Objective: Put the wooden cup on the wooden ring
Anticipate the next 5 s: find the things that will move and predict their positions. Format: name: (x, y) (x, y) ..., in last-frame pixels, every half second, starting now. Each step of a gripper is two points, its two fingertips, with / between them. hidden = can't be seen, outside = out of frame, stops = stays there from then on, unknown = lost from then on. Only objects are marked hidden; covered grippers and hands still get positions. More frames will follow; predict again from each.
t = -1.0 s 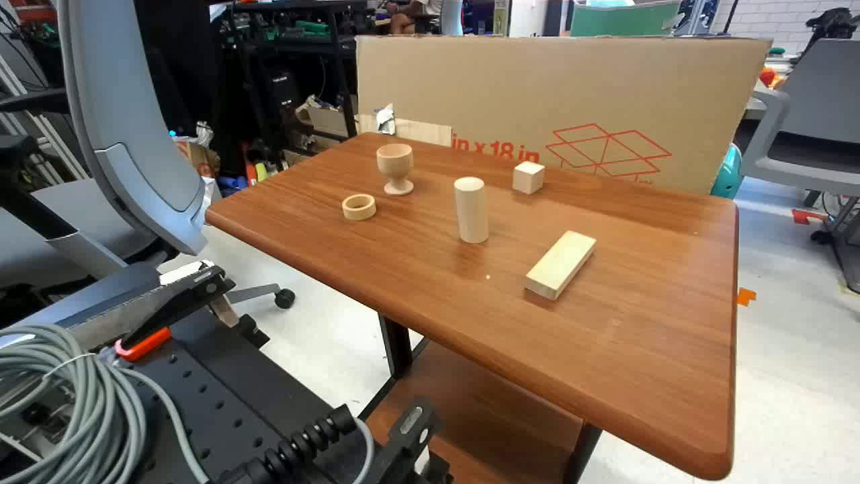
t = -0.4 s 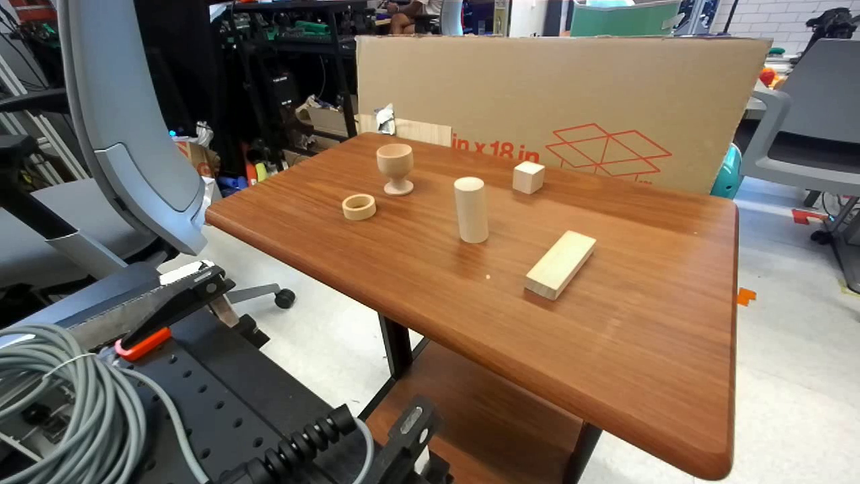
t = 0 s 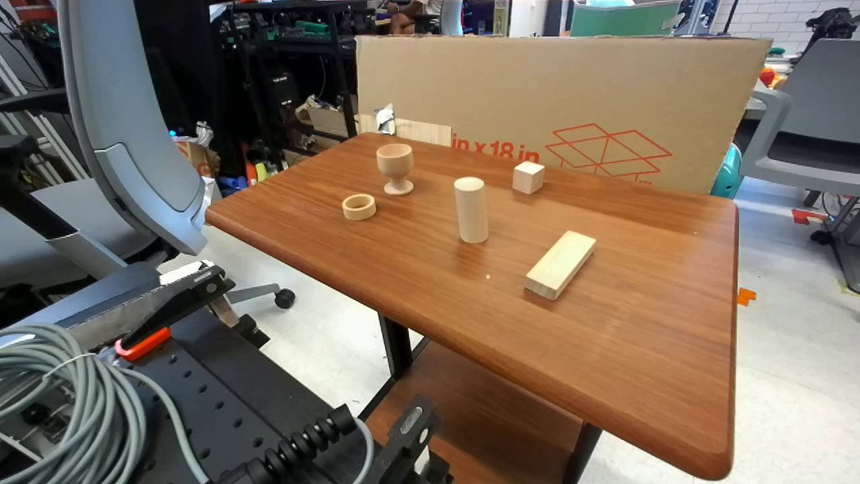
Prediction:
wooden cup: (395, 168) (395, 168) (395, 168) (395, 168) (395, 168) (395, 168) (395, 168) (398, 166) (392, 160) (363, 147) (348, 161)
gripper: outside outside outside (415, 94)/(358, 87) (429, 141)/(376, 136) (425, 156)/(374, 152) (419, 163)/(369, 160) (410, 179)/(383, 178) (407, 175)/(378, 174) (373, 152)/(342, 153) (358, 172)/(326, 173)

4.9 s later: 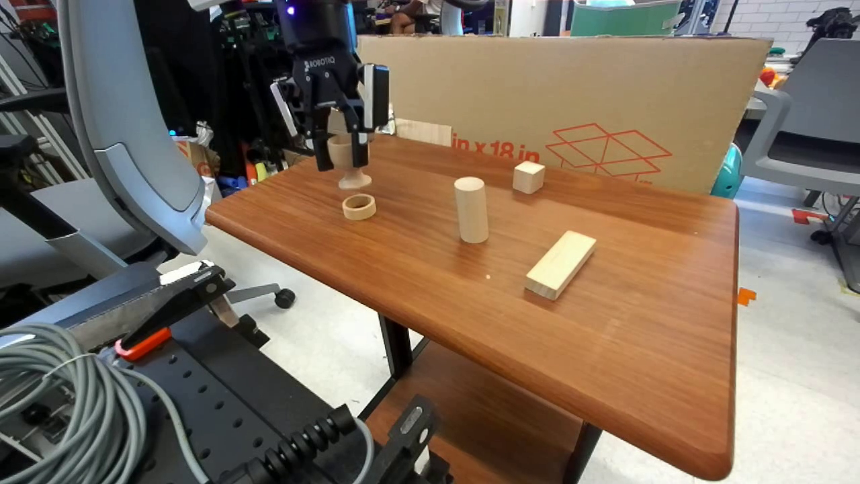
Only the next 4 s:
wooden cup: (348, 160) (348, 166) (347, 172) (348, 176) (353, 172) (353, 170) (349, 171) (349, 175) (349, 179)
gripper: (359, 169)/(327, 169) (356, 182)/(323, 183) (358, 184)/(325, 185) (357, 187)/(324, 188) (363, 184)/(329, 186) (365, 178)/(331, 181) (360, 183)/(326, 186) (369, 178)/(316, 183) (376, 148)/(314, 155)

